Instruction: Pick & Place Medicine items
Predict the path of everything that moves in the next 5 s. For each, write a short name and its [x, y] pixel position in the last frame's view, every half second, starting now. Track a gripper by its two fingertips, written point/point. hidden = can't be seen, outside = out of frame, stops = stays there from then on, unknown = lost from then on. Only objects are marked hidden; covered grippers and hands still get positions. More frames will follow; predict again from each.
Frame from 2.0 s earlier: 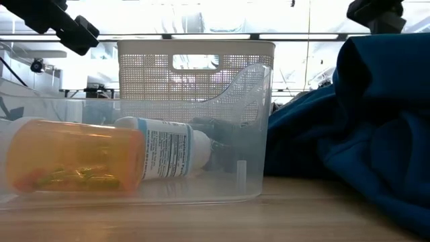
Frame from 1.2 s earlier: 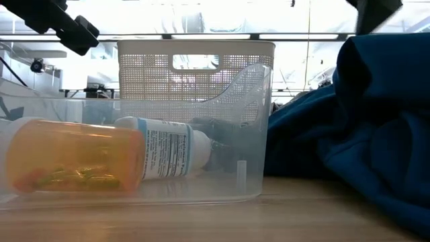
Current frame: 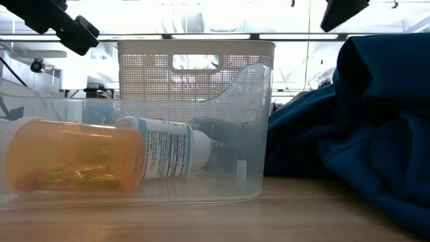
dark blue garment: [363, 131] [363, 131] [363, 131] [363, 131] [363, 131] [363, 131] [363, 131] [363, 131] [362, 130] [359, 126] [356, 121]
robot's right gripper: outside/[330, 28] outside outside/[347, 11] outside/[354, 40] [393, 4]/[364, 65] [421, 26]/[398, 83] [403, 88]/[399, 130] [396, 94]/[389, 141] [389, 79]/[372, 131] [382, 59]/[357, 117] outside/[346, 69]

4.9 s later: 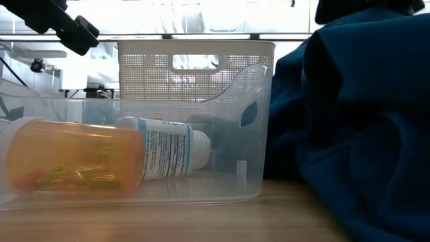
dark blue garment: [356, 122] [355, 116] [353, 113] [352, 118] [354, 134] [353, 148] [353, 148] [353, 148] [353, 148] [350, 143] [339, 117]
robot's right gripper: [373, 5]/[344, 76] outside/[351, 51] outside/[349, 48] outside/[379, 63] outside/[380, 142] outside/[407, 211] outside/[398, 208] outside/[380, 204] outside/[394, 204] outside [415, 149]/[413, 149]

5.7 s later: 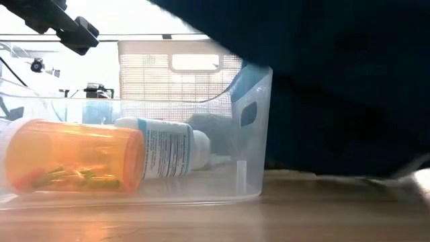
dark blue garment: [322, 81] [310, 25] [311, 4] [287, 1] [255, 1] [220, 11] [208, 47] [203, 84] [200, 103] [200, 107] [200, 108]
robot's right gripper: outside outside outside outside outside outside [200, 2]/[200, 2] [201, 50]/[201, 50] [188, 84]/[188, 84] [186, 90]/[186, 90] [184, 89]/[187, 90]

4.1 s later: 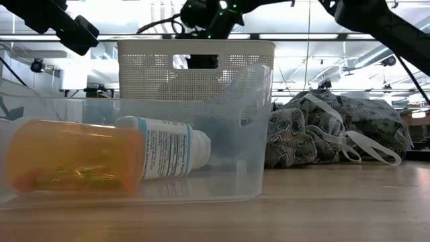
robot's right gripper: [187, 88]/[187, 89] [186, 90]/[187, 90] [184, 88]/[188, 91] [175, 83]/[188, 91] [174, 82]/[190, 92] [184, 47]/[198, 55] outside outside outside/[252, 12] [299, 25]/[274, 25] [289, 113]/[272, 93]

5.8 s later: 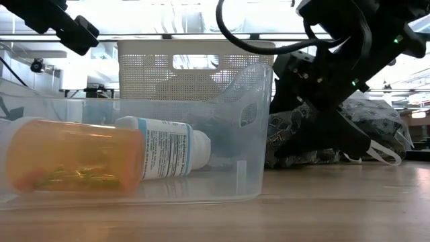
grey patterned hospital gown: [310, 131] [310, 131] [310, 131] [314, 129] [325, 121] [347, 105] [336, 107] [329, 113] [328, 121] [328, 124] [329, 126]
robot's right gripper: [275, 155]/[262, 125] [271, 147]/[263, 129] [268, 140]/[266, 135] [268, 134]/[268, 134] [318, 95]/[318, 95] [346, 46]/[346, 46] [322, 47]/[322, 47] [310, 59]/[310, 59] [313, 84]/[313, 84] [326, 105]/[326, 105] [329, 127]/[330, 126]

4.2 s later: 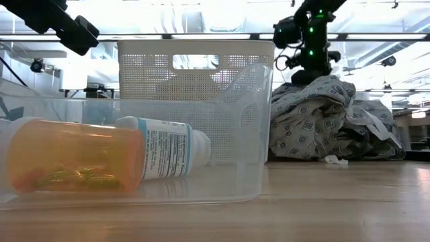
robot's right gripper: [317, 93]/[317, 93] [328, 115]/[328, 115] [327, 128]/[331, 127] [323, 129]/[330, 127] [320, 112]/[327, 111] [316, 94]/[324, 94] [311, 104]/[320, 106] [301, 100]/[309, 103] [298, 78]/[305, 83] [293, 59]/[295, 65] [295, 57]/[296, 57]

